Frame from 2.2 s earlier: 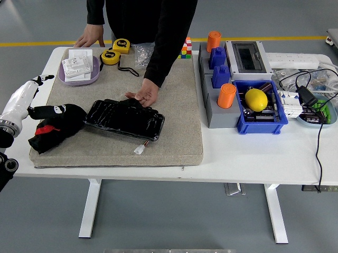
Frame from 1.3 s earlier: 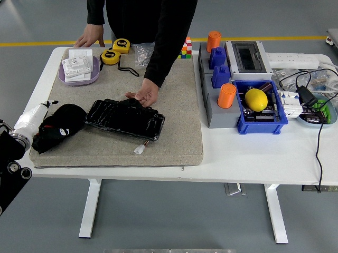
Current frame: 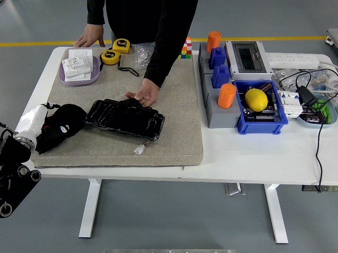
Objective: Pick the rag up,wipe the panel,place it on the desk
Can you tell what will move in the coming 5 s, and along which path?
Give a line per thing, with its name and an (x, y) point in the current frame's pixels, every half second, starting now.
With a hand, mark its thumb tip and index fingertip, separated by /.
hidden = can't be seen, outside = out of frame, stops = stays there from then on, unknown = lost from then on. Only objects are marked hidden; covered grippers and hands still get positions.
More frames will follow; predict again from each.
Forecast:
black rag with red strap: (58, 128) (57, 129) (56, 128) (56, 118) (70, 115) (87, 116) (104, 116) (125, 122) (139, 128) (145, 128) (134, 123)
white and black robot hand: (70, 128)/(60, 106) (65, 126)/(56, 110) (63, 124)/(54, 109) (63, 114)/(53, 99) (77, 110)/(67, 96) (95, 111)/(85, 95) (112, 113)/(104, 95) (132, 121)/(126, 102) (147, 127)/(144, 107) (152, 128)/(149, 108) (140, 122)/(135, 102)

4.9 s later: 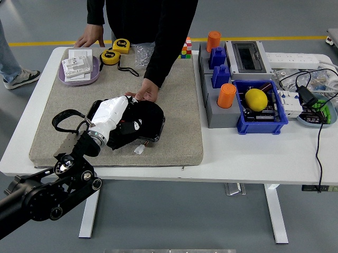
black rag with red strap: (135, 123) (126, 121) (109, 119) (95, 115) (87, 113) (95, 114) (113, 117) (131, 125) (144, 131) (142, 130) (127, 123)
white and black robot hand: (142, 122)/(137, 103) (132, 120)/(126, 101) (114, 116)/(107, 98) (99, 112)/(90, 95) (91, 109)/(81, 94) (100, 110)/(91, 94) (118, 115)/(111, 97) (136, 124)/(132, 105) (150, 131)/(148, 111) (148, 131)/(145, 111) (132, 121)/(127, 103)

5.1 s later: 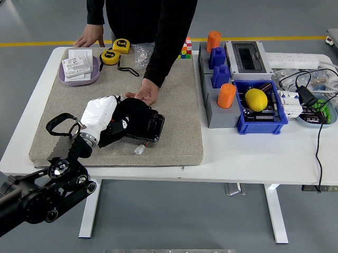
black rag with red strap: (124, 121) (105, 115) (93, 114) (95, 114) (112, 119) (133, 127) (143, 133) (141, 133) (124, 124) (109, 120) (98, 118)
white and black robot hand: (129, 120)/(124, 101) (110, 112)/(103, 95) (98, 110)/(90, 93) (99, 111)/(92, 94) (117, 116)/(111, 98) (138, 127)/(134, 107) (148, 134)/(146, 114) (147, 133)/(144, 112) (129, 123)/(124, 104) (114, 118)/(107, 100) (102, 115)/(95, 98)

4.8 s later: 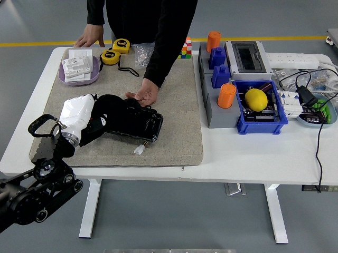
black rag with red strap: (102, 119) (90, 116) (76, 115) (64, 115) (60, 125) (58, 130) stops
white and black robot hand: (107, 117)/(100, 99) (95, 113)/(87, 96) (80, 111)/(72, 95) (68, 111)/(59, 96) (67, 121)/(57, 106) (66, 127)/(56, 112) (67, 127)/(58, 109) (70, 123)/(56, 102) (70, 110)/(52, 87) (73, 89)/(50, 69) (73, 72)/(55, 59)

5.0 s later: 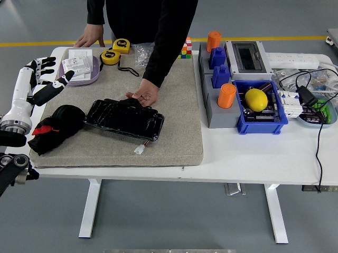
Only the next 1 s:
white and black robot hand: (73, 72)/(55, 59) (63, 68)/(59, 65) (57, 69)/(55, 67)

